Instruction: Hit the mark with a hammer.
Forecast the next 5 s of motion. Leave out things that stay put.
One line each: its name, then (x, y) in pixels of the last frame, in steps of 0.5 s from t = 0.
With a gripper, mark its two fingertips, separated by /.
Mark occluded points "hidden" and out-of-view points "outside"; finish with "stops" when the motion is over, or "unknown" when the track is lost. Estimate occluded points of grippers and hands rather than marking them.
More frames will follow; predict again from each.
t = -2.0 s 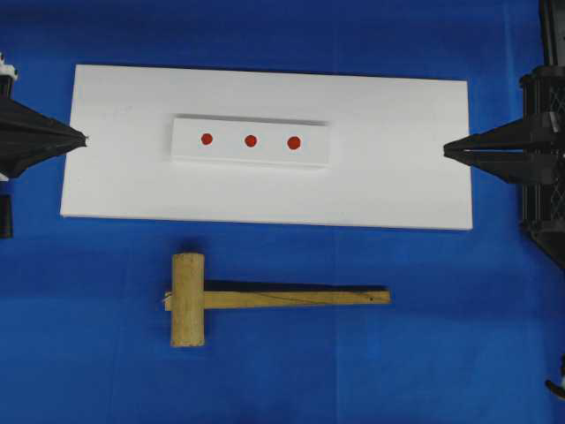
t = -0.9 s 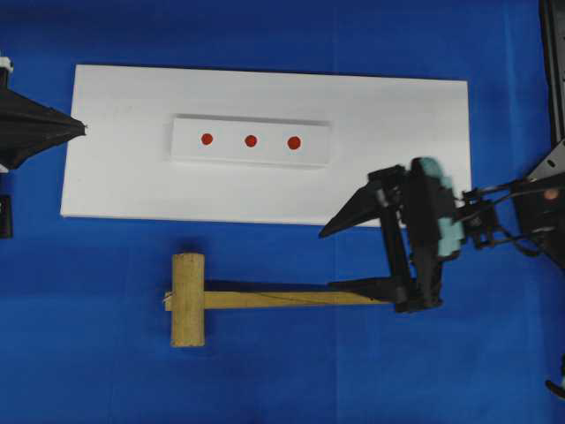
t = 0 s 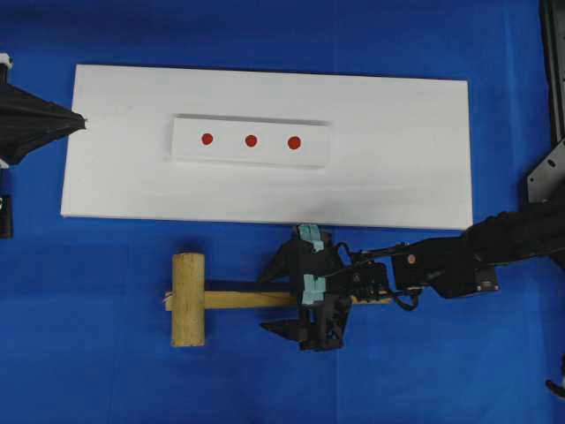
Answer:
wooden mallet: (277, 299) (279, 298) (293, 288) (307, 261) (300, 186) (300, 148) (289, 128) (284, 126) stops
left gripper: (87, 119)/(86, 128) (87, 122)/(86, 130) (84, 120)/(83, 128) (82, 119)/(81, 128) (85, 121)/(84, 130) (85, 121)/(84, 130) (85, 122)/(84, 130) (86, 114)/(84, 122) (92, 98)/(86, 140) (125, 92)/(125, 140) (169, 88)/(172, 134)
right gripper: (257, 283)/(260, 325) (254, 286)/(253, 307) (263, 281)/(265, 300) (277, 252)/(280, 273) (273, 176)/(272, 196) (266, 137)/(266, 159) (254, 114)/(259, 137) (250, 111)/(256, 135) stops

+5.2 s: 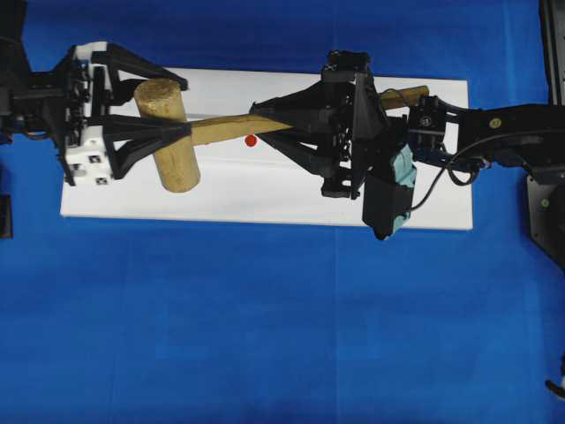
wooden mallet: (284, 125) (284, 125) (281, 125) (273, 129) (265, 137) (262, 143) (261, 139) (260, 138) (271, 138) (286, 138) (297, 136)
left gripper: (188, 86)/(192, 131) (194, 91)/(197, 126) (193, 96)/(197, 124) (192, 101)/(195, 136) (192, 112)/(193, 152) (191, 118)/(191, 158) (190, 116)/(191, 156) (189, 115)/(190, 155) (160, 112)/(161, 158) (123, 108)/(123, 161) (92, 105)/(91, 164)
right gripper: (249, 110)/(255, 133) (249, 110)/(255, 133) (253, 103)/(257, 139) (258, 103)/(262, 153) (261, 109)/(264, 161) (258, 111)/(260, 160) (256, 126)/(257, 150) (255, 130)/(257, 147) (269, 130)/(270, 147) (288, 131)/(288, 147) (302, 130)/(301, 145)

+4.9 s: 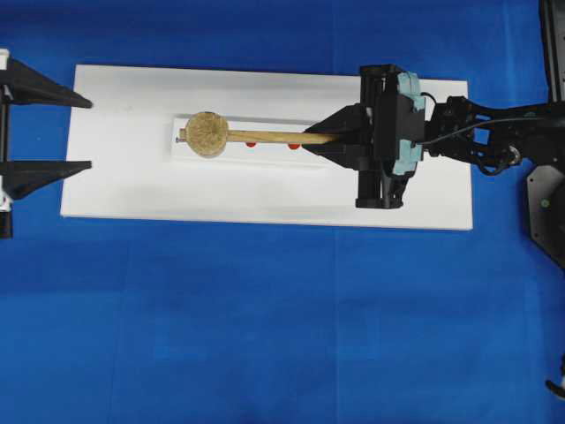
wooden mallet: (298, 138) (292, 128) (287, 118) (281, 136) (322, 126) (359, 122) (376, 126) (392, 129) (393, 140) (387, 145) (392, 136)
right gripper: (303, 132)/(302, 147) (298, 122)/(296, 137) (294, 112)/(290, 127) (292, 132)/(288, 146) (323, 120)/(316, 135) (353, 115)/(345, 131) (371, 119)/(362, 136) (389, 123)/(379, 140) (388, 134)/(379, 150) (382, 139)/(373, 154) (386, 130)/(377, 146)

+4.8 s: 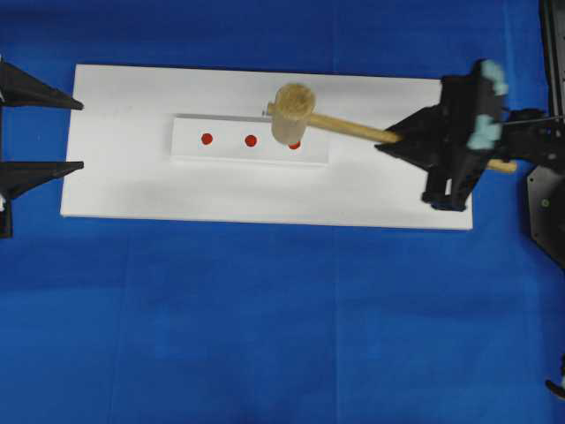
wooden mallet: (390, 137) (395, 135) (337, 136) (279, 136) (266, 137) (267, 138) (267, 139) (267, 139) (263, 141) (257, 146) (251, 150)
left gripper: (84, 107)/(84, 164) (84, 107)/(84, 164) (84, 106)/(84, 164) (84, 106)/(84, 164) (105, 102)/(108, 160) (142, 99)/(147, 154) (172, 93)/(178, 146) (175, 102)/(179, 145) (175, 111)/(179, 142) (173, 120)/(176, 137) (171, 129)/(174, 132)
right gripper: (384, 131)/(375, 147) (389, 129)/(380, 146) (331, 130)/(324, 146) (272, 131)/(268, 147) (260, 132)/(256, 148) (260, 132)/(256, 148) (260, 132)/(256, 148) (260, 132)/(256, 148) (259, 130)/(255, 155) (257, 127)/(254, 165) (255, 124)/(252, 175)

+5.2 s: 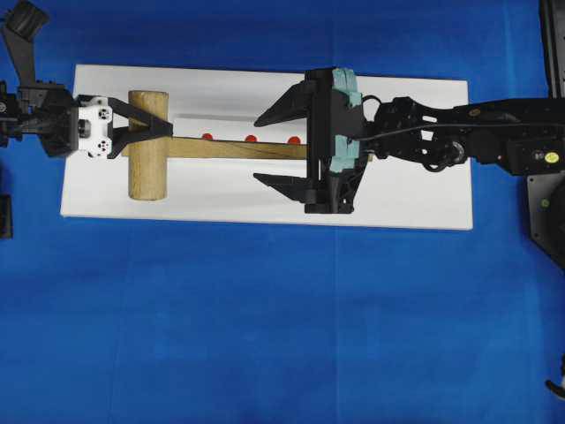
wooden mallet: (248, 149) (253, 150) (257, 151) (263, 152) (281, 155) (301, 164) (316, 185) (308, 253) (292, 291) (284, 292) (281, 295)
left gripper: (171, 127)/(173, 131) (172, 132)/(174, 135) (172, 135)/(175, 139) (168, 133)/(170, 137) (156, 129)/(158, 133) (132, 118)/(136, 137) (113, 106)/(119, 142) (122, 93)/(127, 148) stops
right gripper: (254, 124)/(252, 175) (245, 133)/(245, 167) (237, 140)/(238, 160) (244, 142)/(245, 162) (263, 146)/(264, 166) (281, 154)/(282, 175) (295, 175)/(295, 196) (287, 241)/(286, 263) (269, 282)/(269, 302) stops

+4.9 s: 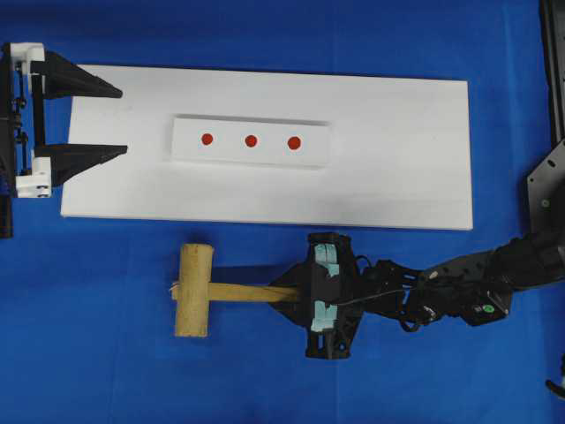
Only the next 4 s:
left gripper: (122, 94)/(127, 149) (122, 94)/(127, 148) (122, 94)/(127, 148) (120, 96)/(124, 150) (113, 95)/(117, 150) (108, 92)/(113, 148) (89, 90)/(93, 148) (69, 102)/(71, 161) (60, 114)/(60, 172)
right gripper: (268, 284)/(267, 302) (265, 290)/(266, 307) (267, 281)/(269, 314) (277, 273)/(279, 322) (293, 262)/(296, 314) (303, 168)/(301, 221) (362, 130)/(363, 189) (433, 120)/(435, 181) (458, 119)/(457, 177)

